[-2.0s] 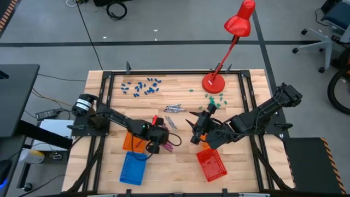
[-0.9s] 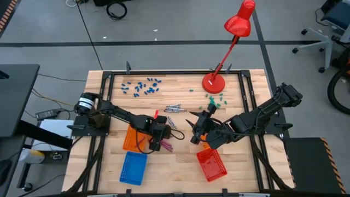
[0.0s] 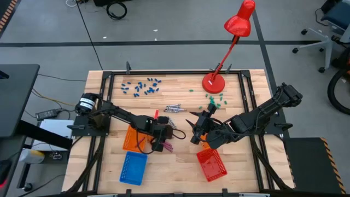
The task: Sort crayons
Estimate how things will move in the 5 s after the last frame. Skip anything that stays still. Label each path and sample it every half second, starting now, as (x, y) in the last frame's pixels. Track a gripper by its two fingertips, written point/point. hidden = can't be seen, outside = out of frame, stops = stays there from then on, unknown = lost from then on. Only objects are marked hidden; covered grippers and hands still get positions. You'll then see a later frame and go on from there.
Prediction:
robot's left gripper: (168, 135)/(167, 138) (167, 136)/(167, 138) (167, 137)/(167, 138) (164, 135)/(164, 136) (160, 137)/(160, 138) (146, 137)/(146, 138) (139, 137)/(139, 138) (138, 139)/(137, 140) (134, 138)/(134, 139) stops

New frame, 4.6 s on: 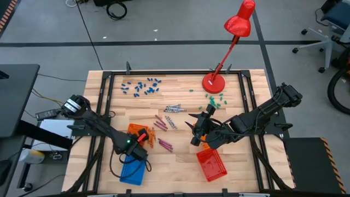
robot's left gripper: (135, 140)/(134, 140) (136, 139)/(133, 141) (140, 137)/(137, 139) (156, 136)/(154, 139) (166, 141)/(164, 145) (166, 131)/(164, 135) (164, 128)/(163, 132) (161, 130)/(160, 131) (162, 130)/(161, 131) (163, 125)/(161, 129) (161, 126)/(159, 130)

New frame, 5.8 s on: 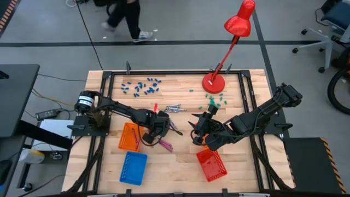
robot's left gripper: (161, 131)/(159, 134) (161, 131)/(160, 132) (163, 131)/(162, 132) (157, 133)/(156, 134) (136, 137)/(136, 138) (133, 138)/(132, 139) (133, 137)/(130, 139) (141, 132)/(139, 134) (157, 127)/(155, 130) (164, 125)/(162, 128) (163, 122)/(162, 125)

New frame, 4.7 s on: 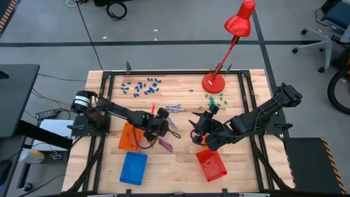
robot's left gripper: (164, 123)/(162, 126) (163, 123)/(162, 126) (163, 125)/(161, 128) (161, 128)/(161, 129) (161, 130)/(161, 130) (156, 131)/(155, 132) (136, 130)/(136, 131) (133, 133)/(132, 134) (132, 134)/(131, 135) (140, 132)/(137, 135) (154, 124)/(151, 127)

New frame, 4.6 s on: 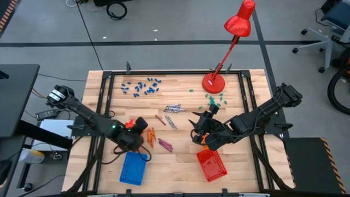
robot's left gripper: (143, 132)/(141, 135) (155, 122)/(153, 126) (161, 118)/(159, 121) (157, 120)/(155, 124) (155, 120)/(154, 124) (153, 117)/(153, 121) (150, 119)/(150, 123) stops
robot's right gripper: (189, 119)/(193, 113) (189, 119)/(192, 113) (189, 119)/(192, 113) (189, 120)/(193, 113) (182, 119)/(185, 113) (166, 122)/(168, 117) (161, 132)/(163, 127) (173, 125)/(175, 121) stops

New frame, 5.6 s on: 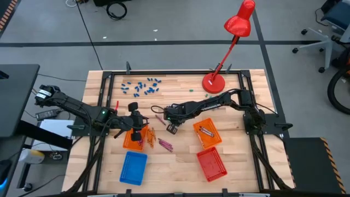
robot's right gripper: (175, 122)/(175, 121) (175, 121)/(176, 120) (176, 126)/(176, 125) (183, 135)/(183, 134) (192, 146)/(192, 145) (207, 162)/(208, 161) (209, 164)/(210, 164) (210, 165)/(212, 163) (198, 144)/(200, 142) (178, 128)/(180, 125) (167, 120)/(169, 117)

